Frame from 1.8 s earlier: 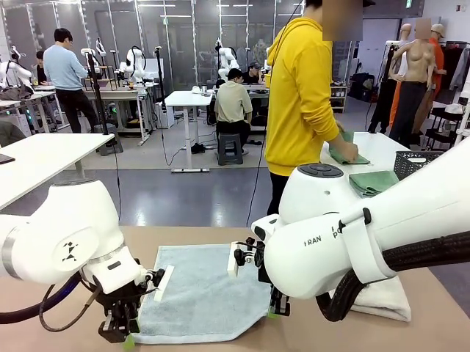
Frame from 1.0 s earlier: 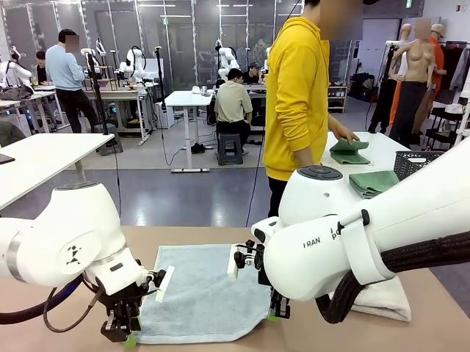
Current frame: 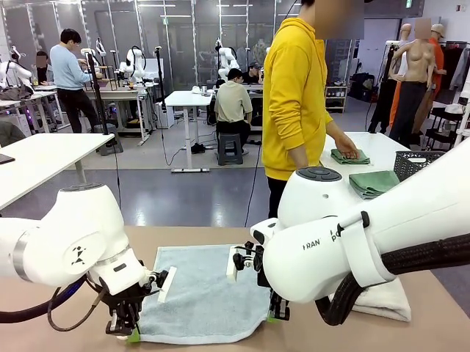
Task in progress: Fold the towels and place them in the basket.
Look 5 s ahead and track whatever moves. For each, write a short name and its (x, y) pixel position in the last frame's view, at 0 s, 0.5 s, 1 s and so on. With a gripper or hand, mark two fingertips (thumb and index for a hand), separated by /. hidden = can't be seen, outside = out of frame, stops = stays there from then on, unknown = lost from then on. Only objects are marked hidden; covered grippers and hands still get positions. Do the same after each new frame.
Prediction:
light blue towel: (206, 293) (206, 291) (206, 289) (209, 280) (210, 274) (210, 273) (212, 270) (214, 265) stops
green towel: (350, 157) (348, 156) (346, 155) (344, 139) (347, 145) hidden hidden hidden hidden hidden hidden
hand on the left: (309, 172)/(307, 183) (330, 164)/(327, 173) (351, 156)/(348, 164) (349, 136)/(346, 143) (354, 143)/(352, 150) (372, 156)/(373, 165) (382, 171)/(382, 180) (390, 187)/(388, 194) (385, 193)/(381, 200) (378, 195)/(373, 203) (353, 191)/(351, 202)
hand on the right: (348, 157)/(358, 157) (335, 150)/(343, 150) (322, 144)/(328, 143) (321, 139)/(329, 137) outside outside outside outside outside outside outside
robot's left gripper: (138, 340)/(139, 337) (139, 331)/(140, 328) (139, 328)/(140, 326) (138, 289)/(139, 286) (150, 265)/(151, 263) (152, 262)/(153, 260) (154, 256)/(155, 254) (159, 248)/(160, 246) (157, 247)/(157, 246) (160, 250)/(164, 237) (161, 247)/(165, 230)
robot's right gripper: (271, 321)/(271, 323) (272, 324)/(272, 326) (271, 317)/(271, 319) (273, 281)/(273, 283) (265, 264)/(265, 265) (263, 260)/(263, 262) (264, 252)/(264, 253) (269, 243)/(269, 244) (265, 240)/(265, 241) (265, 232)/(263, 246) (266, 229)/(263, 247)

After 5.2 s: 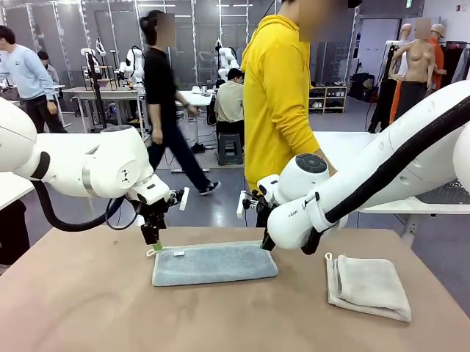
green towel: hidden (379, 180) (379, 180) (379, 180) (379, 180) (376, 179) hidden hidden (383, 111) (367, 118) hidden
stack of green towels: hidden (379, 186) (379, 186) (379, 186) (379, 186) (376, 184) hidden hidden (386, 117) (370, 123) hidden
dark plastic basket: (438, 177) (438, 177) (438, 177) (437, 175) (408, 164) (381, 154) (367, 150) (363, 150) stops
hand on the left: (343, 190)/(342, 201) outside outside (386, 191)/(382, 201) (386, 191)/(381, 202) (379, 188)/(373, 196) (369, 159)/(367, 168) (378, 135)/(379, 144) (390, 107)/(383, 117) (377, 110)/(373, 121) (363, 139)/(362, 148)
hand on the right: outside outside (380, 142)/(391, 145) (386, 147)/(397, 150) (369, 144)/(377, 147) (349, 138)/(357, 137) (340, 135)/(347, 133) (337, 135)/(346, 134) (338, 137)/(350, 135) (337, 137)/(348, 134) (334, 136)/(345, 134)
robot's left gripper: (159, 247)/(164, 227) (159, 251)/(160, 233) (129, 261)/(121, 245) (114, 269)/(105, 253) (117, 268)/(107, 252) (116, 268)/(107, 252) (117, 268)/(107, 252) (117, 268)/(107, 252) (111, 253)/(102, 237) (83, 220)/(67, 204) (69, 195)/(51, 183)
robot's right gripper: (267, 224)/(263, 246) (280, 215)/(266, 234) (290, 218)/(268, 233) (292, 223)/(268, 236) (289, 230)/(263, 239) (289, 250)/(260, 251) (287, 257)/(258, 257) stops

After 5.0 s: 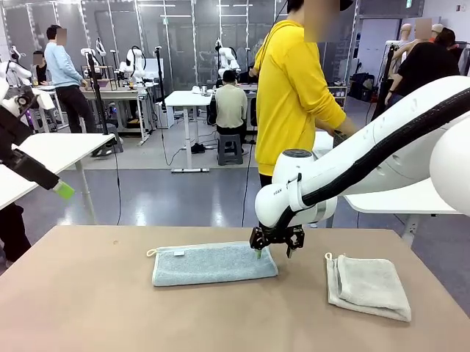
light blue towel: (214, 264) (214, 264) (216, 264) (217, 264) (217, 264) (234, 260) (234, 257) (226, 259) (222, 260) stops
hand on the left: (363, 139)/(362, 148) (363, 144)/(361, 152) outside outside outside outside (307, 184)/(301, 193) outside outside outside (246, 194)/(243, 200)
hand on the right: (334, 136)/(345, 134) (334, 136)/(345, 134) (336, 136)/(347, 133) (337, 135)/(348, 133) (337, 135)/(348, 132) (336, 134)/(347, 133) outside outside outside (302, 181)/(303, 188) (303, 183)/(304, 189)
robot's left gripper: (69, 195)/(51, 183) (69, 185)/(51, 174) stops
robot's right gripper: (287, 257)/(259, 256) (287, 259)/(259, 258) (273, 262)/(271, 262) (272, 260)/(266, 260) (268, 260)/(267, 260) (281, 237)/(280, 237) (265, 220)/(264, 220) (223, 223)/(222, 223) (205, 240)/(204, 240) (203, 246)/(193, 248) (208, 239)/(183, 243)

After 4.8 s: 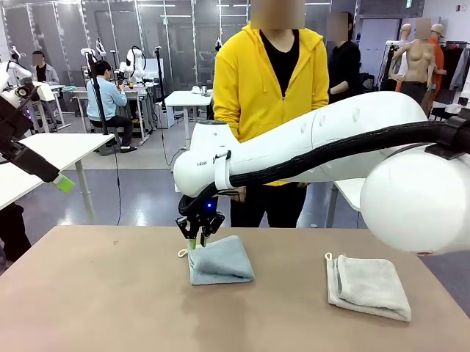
hand on the left: (245, 197)/(241, 203) (249, 189)/(246, 197) (242, 188)/(239, 195) (237, 191)/(234, 198) (232, 193)/(228, 201) (231, 194)/(227, 203) (233, 195)/(230, 204) (236, 196)/(232, 203) stops
hand on the right: (299, 182)/(300, 188) (309, 185)/(308, 192) (310, 188)/(309, 196) (306, 190)/(306, 198) (300, 191)/(300, 198) (301, 191)/(301, 199) outside outside outside (306, 186)/(306, 194) (304, 186)/(304, 195)
robot's right gripper: (209, 241)/(185, 245) (210, 237)/(183, 241) (213, 237)/(185, 240) (212, 237)/(184, 240) (212, 237)/(184, 240) (210, 216)/(182, 217) (243, 217)/(217, 209) (252, 249)/(230, 237) (253, 252)/(232, 240) (249, 261)/(228, 249) (234, 259)/(229, 255)

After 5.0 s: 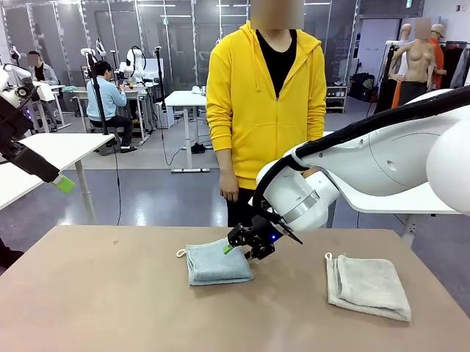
light blue towel: (218, 262) (211, 263) (212, 261) (213, 260) (214, 259) (250, 251) (285, 248) (317, 250) (344, 262) (354, 272) (358, 279)
hand on the left: (237, 195)/(233, 202) (236, 194)/(232, 201) (235, 195)/(231, 201) (233, 195)/(230, 201) (232, 195)/(228, 202) (231, 196)/(226, 203) (229, 198)/(224, 204) (226, 199)/(222, 206) (222, 201)/(217, 208) (215, 203)/(210, 210) (211, 205)/(207, 211)
hand on the right: (304, 186)/(304, 195) (303, 187)/(303, 196) outside outside outside outside outside (294, 190)/(295, 197) (289, 189)/(290, 196) (283, 189)/(284, 196) (280, 190)/(281, 197)
robot's right gripper: (234, 259)/(229, 255) (233, 261)/(227, 257) (229, 258)/(228, 257) (229, 259)/(228, 258) (232, 248)/(231, 248) (262, 234)/(261, 234) (291, 229)/(290, 229) (332, 233)/(330, 232) (363, 245)/(361, 244) (379, 268)/(377, 267) (406, 284)/(378, 272)

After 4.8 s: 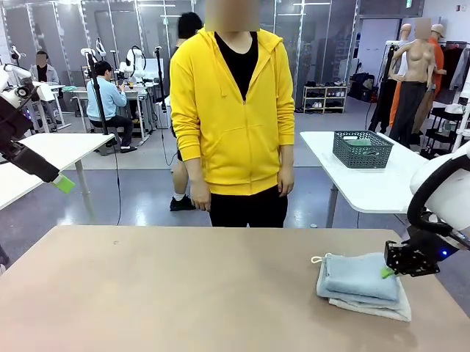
light blue towel: (358, 279) (358, 280) (358, 281) (358, 281) (358, 281) (358, 281) (358, 281) (358, 281) (358, 281) (357, 263) (354, 219)
beige towel: (368, 287) (368, 287) (368, 287) (368, 287) (368, 287) (368, 287) (368, 287) (368, 287) (368, 287) (365, 270) (358, 228)
hand on the left: (210, 205)/(206, 211) (213, 205)/(208, 211) (220, 203)/(216, 209) (236, 200)/(231, 207) (252, 201)/(248, 208) (259, 202)/(255, 208) (256, 203)/(251, 210) (246, 210)/(241, 218) (221, 222)/(216, 231) (206, 227)/(201, 236) (224, 230)/(220, 239)
hand on the right: (279, 189)/(280, 197) (282, 190)/(283, 197) (289, 193)/(290, 200) (302, 198)/(302, 205) (314, 201)/(312, 208) (317, 203)/(315, 211) (318, 207)/(315, 215) (326, 211)/(324, 219) (353, 231)/(361, 239) (369, 240)/(389, 249) (357, 202)/(371, 203)
robot's left gripper: (69, 188)/(52, 177) (69, 188)/(52, 177) (69, 188)/(52, 177) (69, 188)/(52, 177) (69, 188)/(52, 177) (69, 188)/(52, 177) (69, 188)/(52, 177) (69, 188)/(52, 177) (69, 188)/(52, 177) (69, 188)/(52, 177) (57, 170)/(43, 156)
robot's right gripper: (395, 281)/(378, 274) (406, 278)/(383, 270) (411, 241)/(378, 237) (392, 199)/(361, 205) (381, 191)/(352, 202) (380, 190)/(352, 202) (380, 190)/(352, 202) (380, 190)/(352, 202) (380, 190)/(352, 202) (380, 190)/(352, 202) (392, 164)/(362, 175)

